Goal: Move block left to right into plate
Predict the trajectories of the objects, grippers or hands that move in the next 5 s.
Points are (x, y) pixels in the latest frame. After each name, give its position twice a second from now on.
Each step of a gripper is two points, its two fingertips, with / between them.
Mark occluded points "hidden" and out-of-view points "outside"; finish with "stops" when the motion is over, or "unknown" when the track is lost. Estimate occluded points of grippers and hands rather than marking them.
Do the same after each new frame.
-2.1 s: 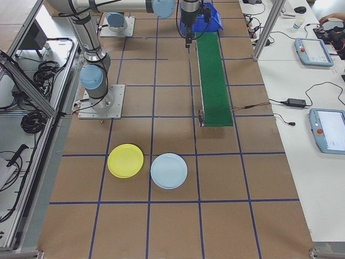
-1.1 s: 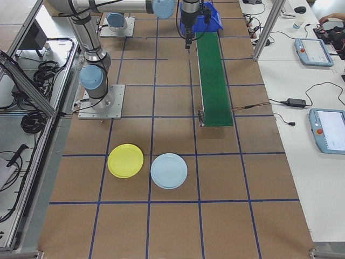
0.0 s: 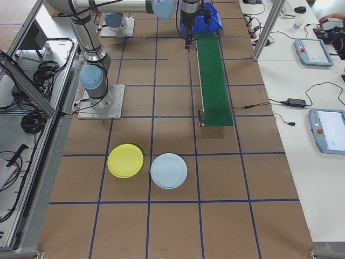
purple block: hidden (201, 19) (202, 23) (205, 30) (207, 36) (208, 40) (208, 43) (208, 46) (209, 49) (209, 53) (210, 56)

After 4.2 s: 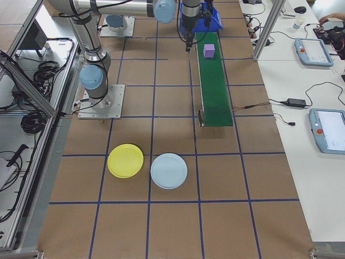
purple block: (209, 51) (210, 54) (210, 58) (211, 62) (211, 65) (212, 67) hidden hidden hidden hidden hidden
yellow block: hidden hidden hidden (205, 32) hidden hidden (208, 44) (208, 47) (209, 50) (209, 54) (209, 57)
black robot gripper: (188, 51)/(190, 44) (188, 51)/(190, 44) (188, 52)/(190, 44) (189, 55)/(191, 48) (198, 74)/(200, 66) (211, 95)/(212, 86) (222, 107)/(221, 97) (224, 107)/(221, 97) (223, 106)/(220, 96) stops

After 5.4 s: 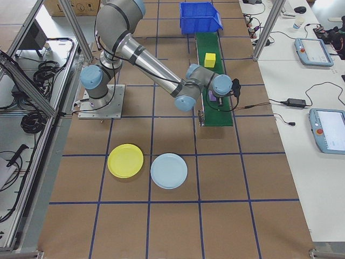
purple block: (215, 94) (216, 98) (213, 103) (209, 108) (196, 127) (176, 156) (169, 169) (169, 171) stops
yellow block: (210, 60) (211, 64) hidden hidden hidden (213, 80) (213, 82) (214, 86) (214, 91) (215, 95) (216, 100)
black robot gripper: (220, 105)/(218, 95) (220, 106)/(217, 96) (216, 109)/(214, 100) (213, 113)/(211, 104) (198, 132)/(196, 123) (177, 162)/(175, 152) (174, 165)/(174, 155) (183, 153)/(184, 142) (192, 141)/(193, 130) (200, 130)/(202, 120) (208, 119)/(211, 109)

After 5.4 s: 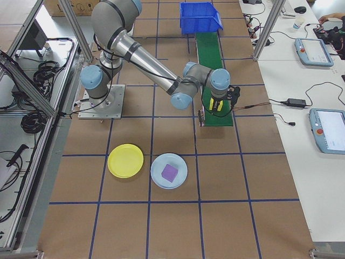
yellow block: (216, 104) (215, 109) (202, 116) (173, 130) (143, 146) (134, 153) (125, 160) stops
black robot gripper: (215, 111)/(218, 101) (215, 115)/(217, 105) (201, 122)/(204, 112) (171, 136)/(175, 126) (142, 151)/(148, 140) (139, 154)/(145, 143) (137, 154)/(143, 142) (153, 117)/(157, 108) (168, 81)/(172, 73) (184, 45)/(186, 38) (187, 43)/(188, 36)

